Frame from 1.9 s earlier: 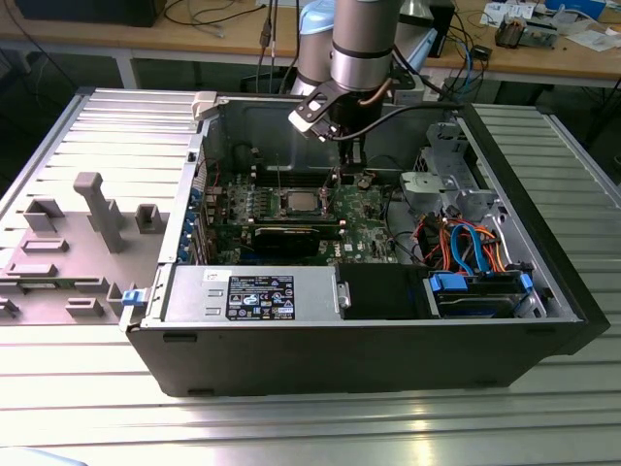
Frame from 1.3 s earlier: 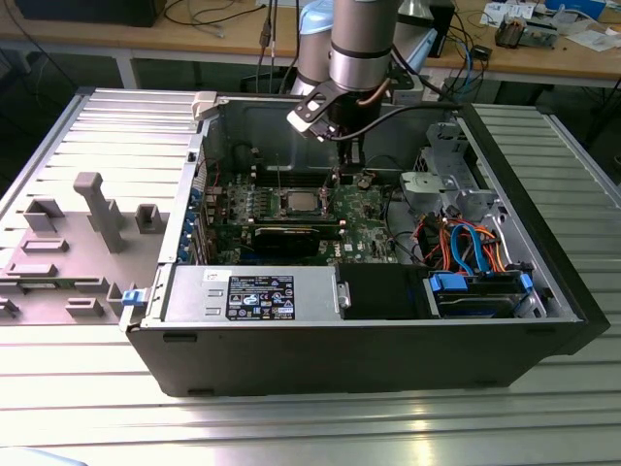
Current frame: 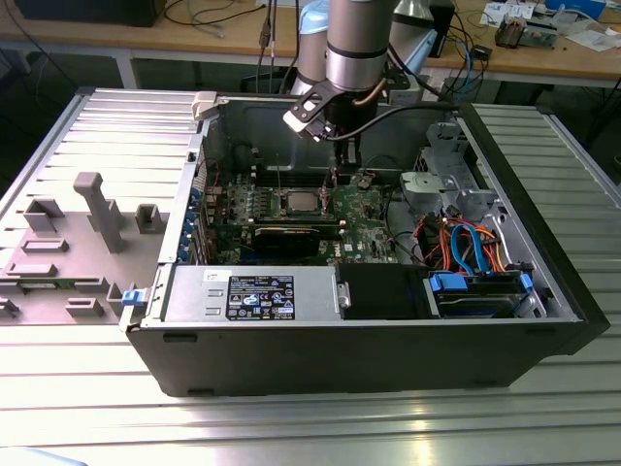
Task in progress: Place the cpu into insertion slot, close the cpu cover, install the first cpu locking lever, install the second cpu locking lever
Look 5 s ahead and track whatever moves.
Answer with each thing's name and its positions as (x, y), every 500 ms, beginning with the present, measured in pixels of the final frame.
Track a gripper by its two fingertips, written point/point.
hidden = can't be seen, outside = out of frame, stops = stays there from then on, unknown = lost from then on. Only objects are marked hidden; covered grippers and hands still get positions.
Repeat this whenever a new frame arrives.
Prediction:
metal CPU socket cover: (328, 186) (327, 186) (327, 185) (326, 185) (325, 185) (316, 190) (304, 198) stops
gripper: (340, 187)/(340, 187) (339, 187)/(339, 187) (337, 187)/(337, 187) (337, 187)/(337, 187) (335, 187)/(335, 187) (333, 187)/(333, 187) (332, 187)/(332, 187) (331, 187)/(331, 187) (330, 187)/(330, 187) stops

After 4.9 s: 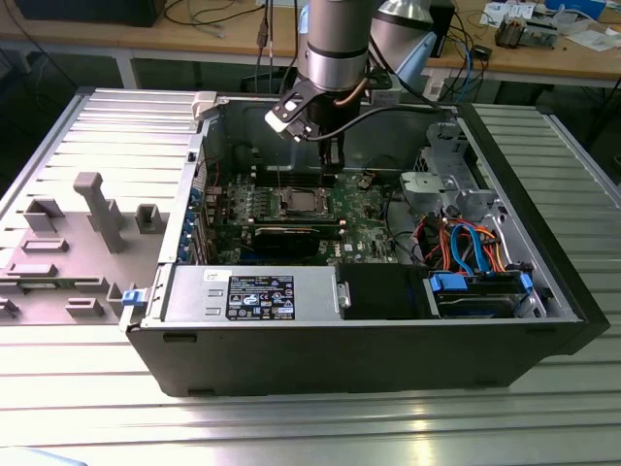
gripper: (326, 187)/(326, 187) (323, 188)/(323, 187) (321, 188)/(321, 188) (318, 188)/(318, 188) (315, 188)/(315, 188) (311, 189)/(311, 189) (307, 189)/(307, 189) stops

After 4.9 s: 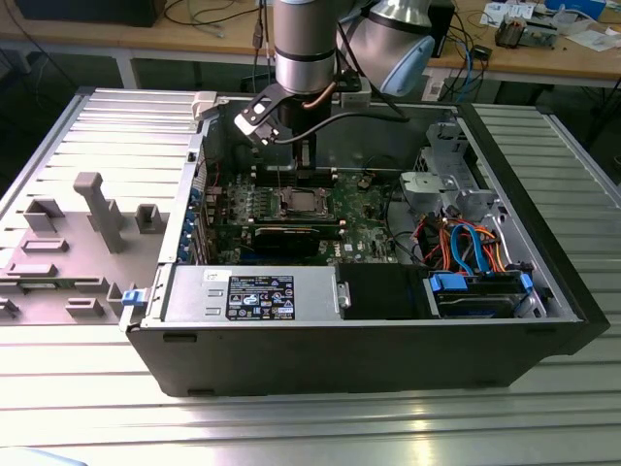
gripper: (302, 190)/(302, 189) (301, 190)/(301, 190) (297, 190)/(297, 190) (294, 191)/(294, 191) (293, 191)/(293, 191) (293, 191)/(293, 191) (291, 194)/(291, 194) (290, 197)/(290, 197) (289, 200)/(289, 200) (289, 202)/(289, 202) (297, 201)/(297, 201)

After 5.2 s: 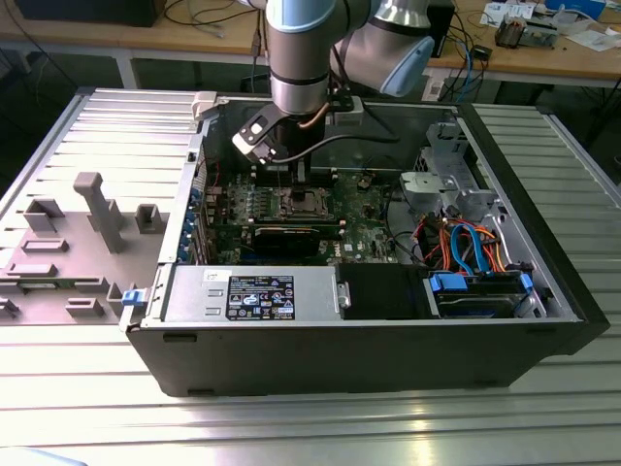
gripper: (298, 201)/(298, 201) (300, 202)/(300, 201) (300, 202)/(300, 201) (300, 201)/(300, 201) (300, 199)/(300, 198) (300, 195)/(300, 195) (301, 192)/(301, 192) (301, 188)/(301, 188) stops

